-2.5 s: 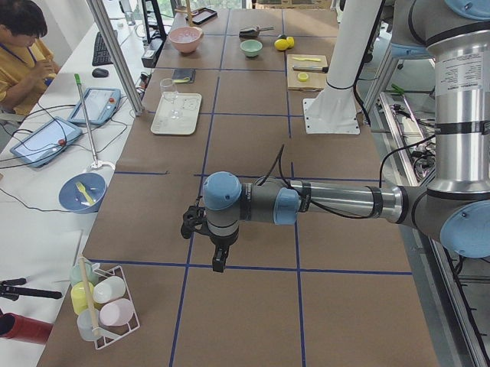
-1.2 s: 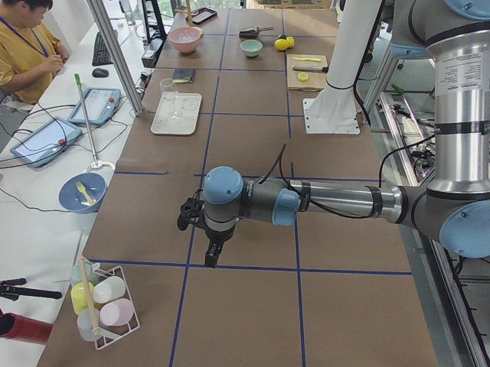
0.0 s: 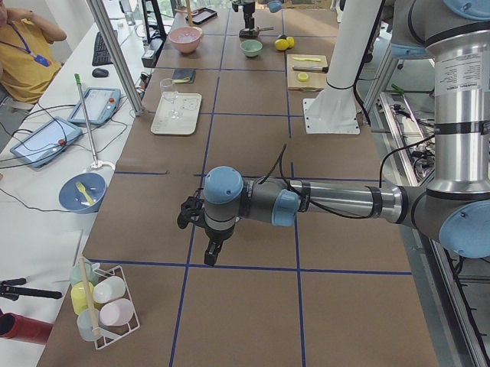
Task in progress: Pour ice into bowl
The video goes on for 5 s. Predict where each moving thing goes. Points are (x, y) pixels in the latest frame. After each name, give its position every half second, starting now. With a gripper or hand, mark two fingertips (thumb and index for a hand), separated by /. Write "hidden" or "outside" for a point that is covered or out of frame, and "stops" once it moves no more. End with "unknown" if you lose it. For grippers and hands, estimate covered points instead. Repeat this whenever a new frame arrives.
green bowl: (251, 48) (251, 48) (251, 48) (250, 48) (248, 48) (239, 58) (235, 83) (236, 114) (238, 130) (240, 135) (241, 137)
hand on the left: outside outside outside outside (31, 41)/(38, 47) (33, 31)/(38, 32) (32, 23)/(35, 21) (33, 26)/(38, 25) (32, 26)/(38, 26) (29, 25)/(35, 24) (26, 21)/(32, 19)
hand on the right: (12, 15)/(6, 13) (14, 21)/(9, 21) (16, 26)/(12, 28) (22, 34)/(17, 37) (32, 42)/(26, 47) (31, 27)/(25, 24) (31, 23)/(26, 17) (31, 23)/(26, 20) (30, 23)/(24, 22) (28, 22)/(22, 22) (27, 19)/(21, 17)
robot's right gripper: (251, 36)/(248, 30) (250, 43)/(247, 38) (250, 47)/(247, 42) (249, 47)/(248, 46) (243, 45)/(243, 45) (234, 56)/(234, 56) (234, 76)/(234, 76) (236, 107)/(236, 107) (240, 126)/(240, 126) (241, 130)/(242, 127) (226, 116)/(228, 107)

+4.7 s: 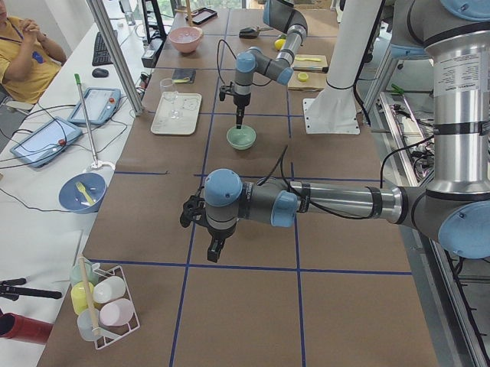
hand on the left: (28, 24)/(34, 24) (24, 18)/(31, 16) (23, 15)/(30, 13) stops
hand on the right: (27, 22)/(21, 21) (27, 18)/(21, 15) (27, 15)/(22, 11) stops
robot's left gripper: (216, 256)/(226, 230) (216, 258)/(226, 232) (207, 250)/(218, 225) (206, 250)/(217, 225) (191, 234)/(206, 211) (180, 210)/(197, 189) (207, 202)/(218, 181) (231, 205)/(238, 184) (241, 216)/(244, 195) (241, 220)/(244, 200) (238, 222)/(240, 202)
robot's right gripper: (239, 129)/(240, 123) (218, 102)/(219, 93) (211, 55)/(208, 47) (219, 21)/(215, 14) (234, 8)/(230, 2) (238, 6)/outside (240, 7)/(237, 0) stops

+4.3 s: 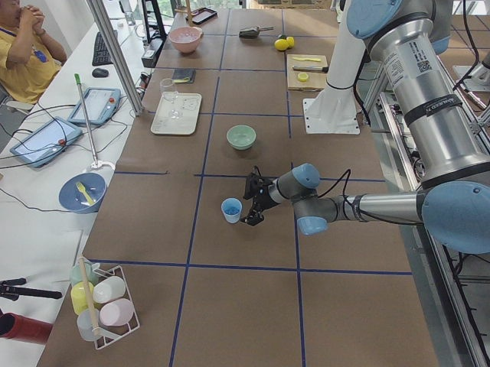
light blue cup: (231, 210) (231, 210) (231, 210) (231, 210) (229, 208) (228, 207) (224, 197) (216, 179) (208, 160) (206, 147) (211, 141)
hand on the right: (30, 12)/(24, 8) (30, 13)/(24, 8) (30, 15)/(24, 9) (30, 16)/(24, 10) (29, 16)/(23, 11) (28, 17)/(21, 12) (29, 16)/(23, 11) (31, 13)/(27, 7) (33, 11)/(32, 4) stops
robot's left gripper: (242, 220)/(244, 199) (240, 220)/(242, 201) (235, 223)/(238, 203) (231, 224)/(233, 205) (228, 221)/(231, 203) (227, 220)/(231, 203) (226, 217)/(229, 204) (217, 201)/(223, 190) (202, 172)/(212, 165) (194, 155)/(204, 151) (203, 145)/(213, 146)

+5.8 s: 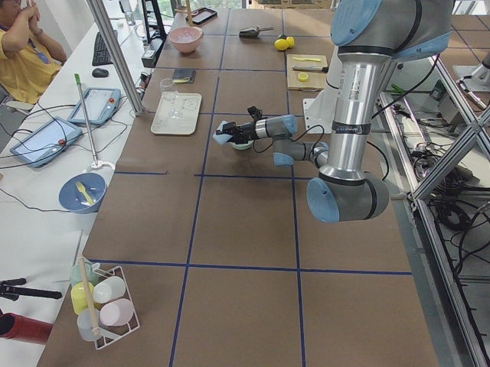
light blue cup: (224, 133) (224, 132) (224, 132) (224, 131) (224, 130) (224, 128) (225, 125) (226, 121) (228, 116) (229, 122) (227, 139)
hand on the left: (24, 10)/(32, 7) (24, 10)/(32, 7) (24, 10)/(32, 7) (24, 10)/(31, 7) (24, 10)/(31, 7) (27, 14)/(33, 9) (28, 16)/(32, 11) (23, 15)/(28, 11) (26, 16)/(32, 12) (32, 17)/(37, 13) (31, 18)/(36, 13)
hand on the right: (33, 9)/(30, 2) (33, 9)/(29, 2) (32, 9)/(28, 2) (32, 9)/(28, 2) (33, 10)/(33, 3) (32, 12)/(30, 6) (30, 13)/(24, 9) (28, 13)/(22, 9) (30, 13)/(24, 10) stops
robot's left gripper: (216, 133)/(223, 140) (217, 127)/(222, 138) (218, 125)/(221, 138) (218, 124)/(222, 138) (219, 124)/(222, 138) (219, 122)/(221, 136) (219, 119)/(221, 134) (220, 113)/(223, 127) (221, 117)/(227, 123) (223, 118)/(229, 113) (224, 120)/(230, 112)

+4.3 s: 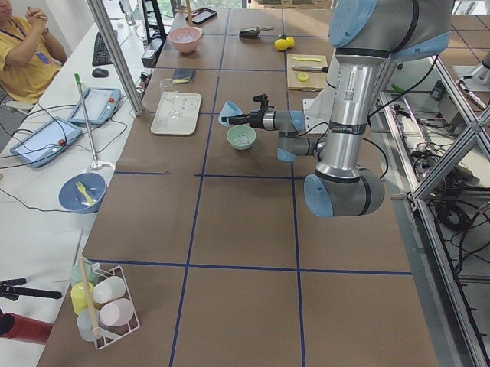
light blue cup: (230, 114) (228, 131) (226, 148) (224, 165) (222, 196) (223, 205) (225, 209) stops
robot's left gripper: (222, 119)/(228, 118) (224, 115)/(230, 108) (225, 134)/(231, 126) (219, 175)/(224, 163) (219, 212)/(222, 199) (221, 219)/(224, 206) (222, 219)/(225, 205) (223, 221)/(227, 202) (222, 222)/(227, 203) (208, 213)/(216, 194) (194, 213)/(207, 195)

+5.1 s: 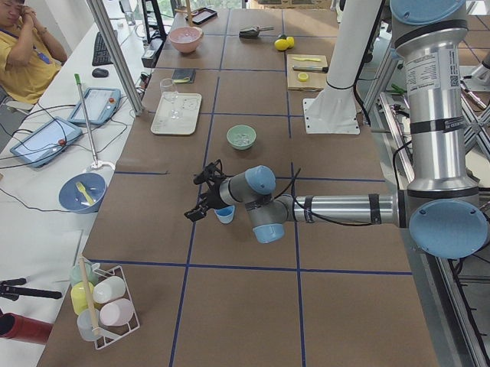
green bowl: (241, 137) (241, 137) (241, 137) (241, 137) (241, 137) (241, 137) (241, 137) (241, 137) (242, 137) (243, 137) (237, 107)
robot's left gripper: (188, 215)/(202, 198) (160, 236)/(179, 220) (178, 265)/(191, 241) (208, 267)/(214, 240) stops
robot's right gripper: (248, 5)/outside (246, 5)/outside (243, 4)/outside (240, 10)/(237, 5) (240, 39)/(237, 36) (241, 85)/(239, 80) (238, 121)/(239, 111) (242, 131)/(242, 120) (242, 131)/(242, 125) (242, 128)/(242, 127) (234, 113)/(234, 113)

